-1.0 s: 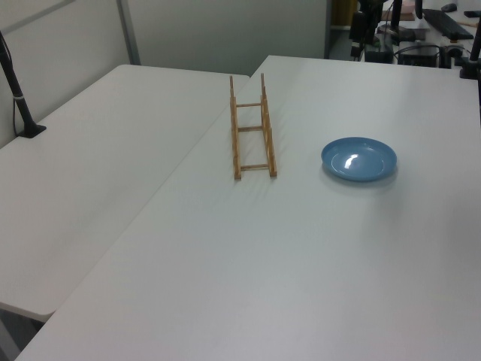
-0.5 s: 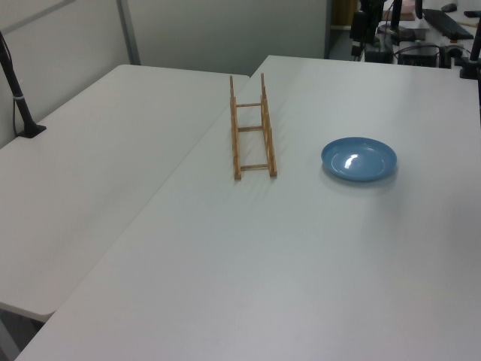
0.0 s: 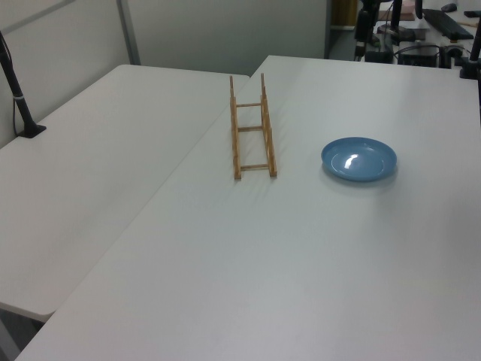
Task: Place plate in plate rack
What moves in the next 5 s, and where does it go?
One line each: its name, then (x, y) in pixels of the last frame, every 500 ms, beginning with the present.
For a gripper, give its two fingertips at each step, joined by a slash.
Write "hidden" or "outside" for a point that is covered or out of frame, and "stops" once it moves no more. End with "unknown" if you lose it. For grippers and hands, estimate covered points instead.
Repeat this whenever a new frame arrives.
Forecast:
blue plate: (359, 159) (359, 159) (359, 159) (359, 159) (356, 159) (339, 154) (327, 137) (328, 105) (307, 79) (280, 62) (258, 76)
gripper: (366, 43)/(358, 56) (370, 47)/(373, 62) (359, 89)/(357, 105) (355, 121)/(352, 136) (351, 138)/(346, 150) (343, 135)/(342, 137) (334, 112)/(334, 112) (336, 75)/(336, 76) (324, 47)/(323, 48) (308, 27)/(307, 28) (287, 52)/(286, 53)

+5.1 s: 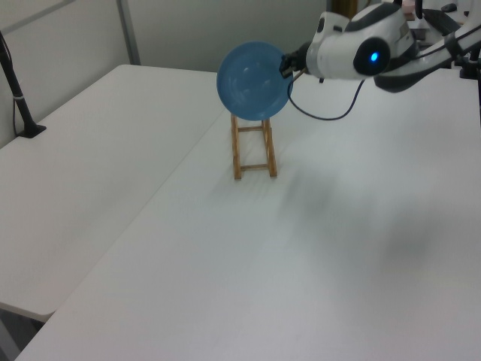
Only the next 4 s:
blue plate: (255, 81) (252, 86) (249, 97) (254, 115) (251, 119) stops
gripper: (286, 58)/(285, 59) (284, 65)/(282, 66) (281, 77)/(280, 78) (282, 86)/(279, 89) (296, 77)/(271, 94) (299, 63)/(267, 74) (318, 59)/(285, 65) (354, 50)/(324, 56) (356, 40)/(343, 52)

